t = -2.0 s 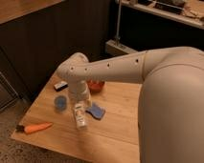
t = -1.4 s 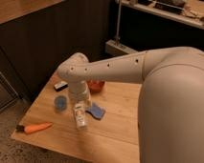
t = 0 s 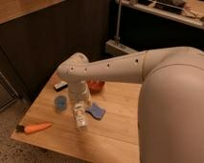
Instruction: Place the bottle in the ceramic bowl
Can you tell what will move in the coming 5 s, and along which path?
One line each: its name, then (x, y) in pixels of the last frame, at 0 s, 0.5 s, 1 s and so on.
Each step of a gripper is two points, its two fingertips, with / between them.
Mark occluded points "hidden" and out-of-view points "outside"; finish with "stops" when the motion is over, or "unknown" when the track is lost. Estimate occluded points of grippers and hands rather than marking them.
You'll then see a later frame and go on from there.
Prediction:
robot's right gripper: (71, 107)/(91, 105) (71, 107)/(91, 105) (71, 107)/(91, 105) (65, 113)/(84, 106) (67, 115)/(84, 106) (66, 115)/(82, 106) (66, 111)/(81, 102) (70, 109)/(85, 101) (70, 109)/(86, 103) (70, 110)/(86, 105) (70, 113)/(84, 108)

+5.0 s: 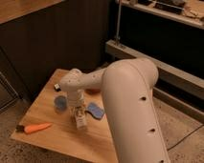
small white labeled bottle: (80, 116) (76, 110) (72, 103) (71, 93) (73, 84) (78, 78) (82, 75) (86, 72) (88, 71) hidden hidden
robot's right gripper: (70, 113)/(84, 108) (74, 108)/(76, 107) (71, 97)/(72, 96) (68, 85)/(70, 85) (71, 75)/(72, 75) (76, 70)/(77, 70) (80, 67)/(81, 66) (84, 65)/(85, 64) (86, 64)/(87, 63) stops

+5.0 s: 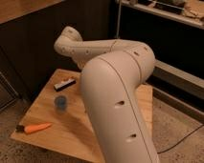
small white labeled bottle: hidden hidden hidden (91, 70) (91, 71) (93, 74) (94, 75) (95, 77) (95, 78) stops
robot's right gripper: (87, 64)/(88, 63) (87, 64)/(88, 63) (88, 63)/(89, 62) (90, 61)/(91, 60) (91, 63)/(92, 63) (93, 66)/(94, 66) (93, 67)/(94, 66) (94, 69)/(95, 69) (94, 70)/(96, 70) (89, 72)/(101, 70) (86, 73)/(103, 69)

